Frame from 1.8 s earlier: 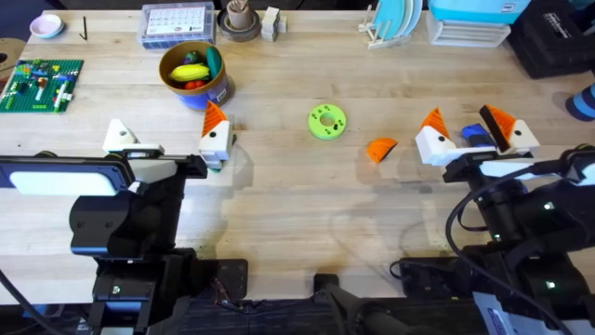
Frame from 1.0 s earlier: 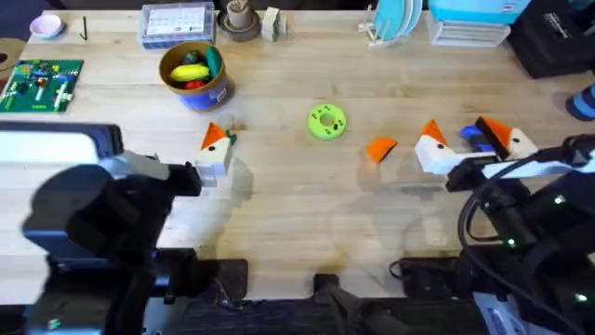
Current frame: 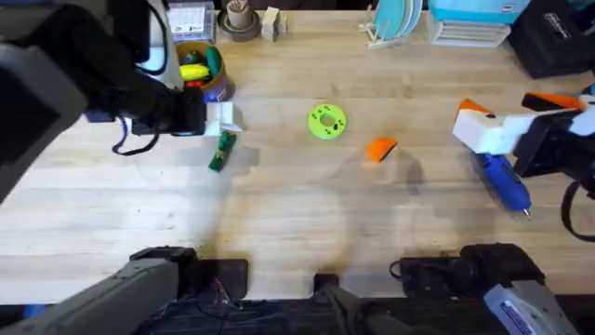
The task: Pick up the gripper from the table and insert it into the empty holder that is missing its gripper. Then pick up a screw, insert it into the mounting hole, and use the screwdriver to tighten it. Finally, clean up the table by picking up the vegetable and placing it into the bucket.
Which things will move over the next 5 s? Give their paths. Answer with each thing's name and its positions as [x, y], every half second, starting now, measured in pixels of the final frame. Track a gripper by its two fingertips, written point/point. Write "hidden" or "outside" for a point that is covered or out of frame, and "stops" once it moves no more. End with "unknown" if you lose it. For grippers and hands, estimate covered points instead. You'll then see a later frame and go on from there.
left gripper: [160, 119]/[232, 124] [178, 145]/[230, 153] [170, 140]/[220, 147] [152, 108]/[232, 112] [134, 77]/[243, 77] [129, 68]/[243, 62] [111, 43]/[233, 28] [126, 42]/[244, 33] [157, 67]/[261, 67] [172, 91]/[265, 94] [187, 116]/[270, 120]
right gripper: [466, 99]/[525, 94] [466, 100]/[525, 94] [466, 100]/[525, 94] [460, 114]/[519, 108] [454, 127]/[512, 122] [444, 161]/[501, 156] [443, 170]/[498, 165] stops

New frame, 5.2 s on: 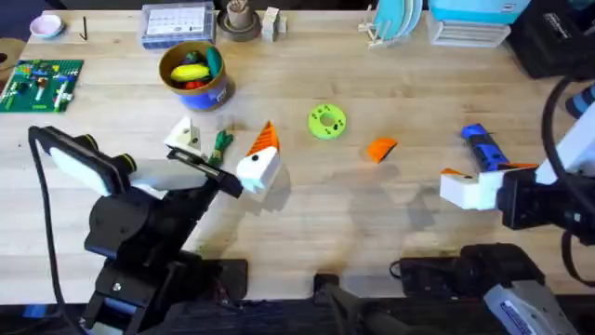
left gripper: [188, 117]/[270, 120] [178, 99]/[270, 110] [175, 103]/[266, 111] [202, 118]/[283, 135] [204, 118]/[284, 136] [206, 119]/[287, 138] [222, 122]/[297, 154] [242, 129]/[311, 180] [250, 132]/[315, 190] stops
right gripper: [443, 170]/[498, 165] [443, 170]/[498, 165] [443, 170]/[498, 165] [443, 170]/[498, 165] [443, 170]/[498, 165] [443, 170]/[498, 165] [443, 170]/[498, 164] [443, 168]/[499, 163] [441, 139]/[493, 136] [404, 154]/[451, 145] [372, 165]/[412, 151]

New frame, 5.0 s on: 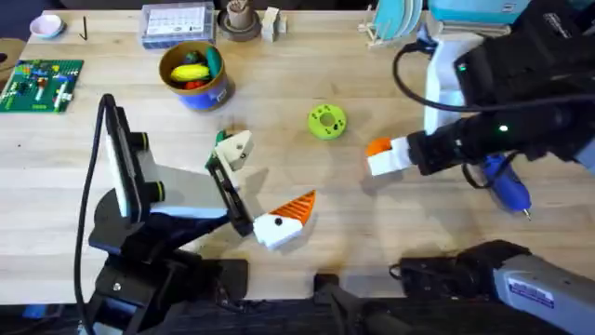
orange gripper finger: [381, 149] [381, 149] hidden [384, 130] [358, 100] [290, 128] [276, 143] [265, 154] [258, 145] [250, 145] [241, 145]
left gripper: [250, 132]/[315, 190] [250, 132]/[315, 190] [250, 132]/[315, 190] [250, 132]/[315, 190] [250, 132]/[315, 190] [250, 132]/[315, 190] [250, 132]/[315, 190] [250, 132]/[315, 190] [242, 128]/[311, 180] [237, 126]/[307, 174] [233, 124]/[304, 169]
right gripper: [372, 165]/[412, 151] [371, 162]/[398, 149] [377, 156]/[387, 152] [381, 137]/[389, 133] [357, 91]/[362, 99] [292, 118]/[297, 131] [282, 131]/[289, 143] [272, 140]/[280, 153] [264, 131]/[272, 143] [253, 130]/[261, 144] [242, 130]/[250, 144]

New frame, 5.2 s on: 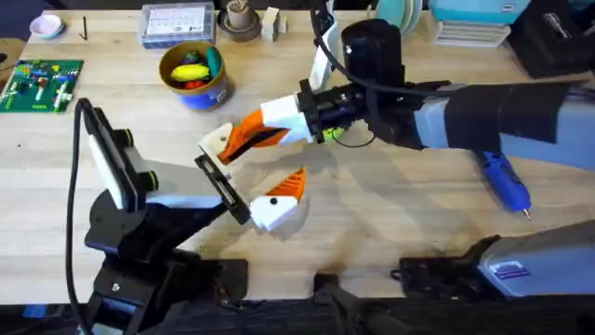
orange gripper finger: [237, 145] [237, 144] [237, 144] [236, 143] [237, 143] [253, 152] [262, 157] stops
left gripper: [232, 124]/[303, 167] [232, 124]/[303, 167] [232, 124]/[304, 168] [230, 124]/[303, 167] [234, 127]/[302, 169] [272, 143]/[313, 193] [292, 152]/[319, 206] stops
right gripper: [237, 129]/[245, 144] [236, 128]/[244, 144] [234, 126]/[243, 143] [231, 126]/[240, 142] [231, 128]/[240, 144] [244, 138]/[258, 156] [277, 126]/[294, 141] [321, 105]/[340, 109] [330, 135]/[348, 123] stops

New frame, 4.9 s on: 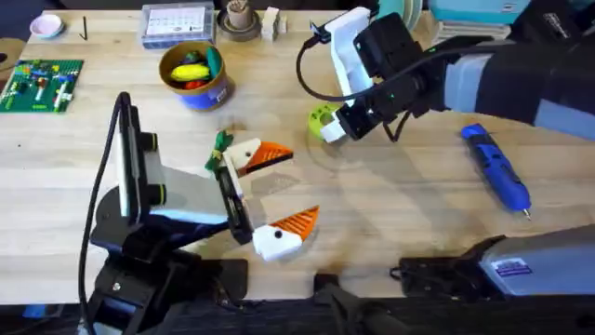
lime green screw holder ring: [326, 122] [326, 122] [328, 119] [336, 115] stops
right gripper: [331, 134]/[345, 124] [333, 132]/[341, 125] [336, 127]/[339, 123] [338, 123]/[342, 119] [319, 117]/[324, 115] [300, 111]/[305, 111] [275, 130]/[280, 129] [254, 152]/[259, 150] [249, 152]/[253, 150] stops

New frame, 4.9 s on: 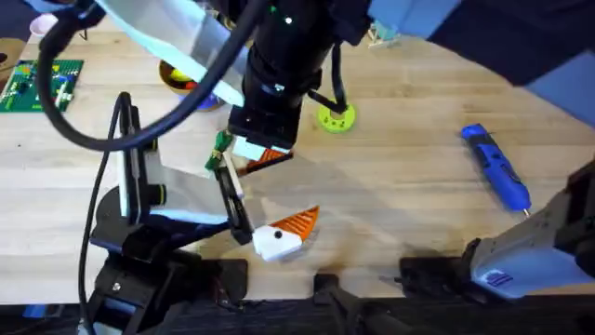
orange gripper finger: [262, 157] [262, 158] [263, 159] [263, 159] [263, 159] [263, 160] [263, 160] [263, 159] [263, 159] [265, 161] [270, 172]
small black screw: hidden hidden hidden hidden hidden hidden hidden hidden [249, 154] [250, 158] [254, 170]
left gripper: [293, 153]/[319, 206] [293, 154]/[319, 206] [295, 155]/[320, 207] [295, 155]/[320, 207] [295, 155]/[320, 207] [295, 156]/[320, 207] [295, 156]/[320, 207] [295, 155]/[320, 207] [295, 154]/[320, 207] [295, 158]/[316, 199] [300, 168]/[309, 186]
right gripper: [248, 154]/[253, 153] [248, 155]/[253, 154] [246, 156]/[251, 154] [246, 156]/[251, 154] [248, 156]/[253, 154] [248, 158]/[252, 155] [248, 169]/[253, 149] [253, 167]/[263, 136] [334, 70]/[349, 47] outside outside

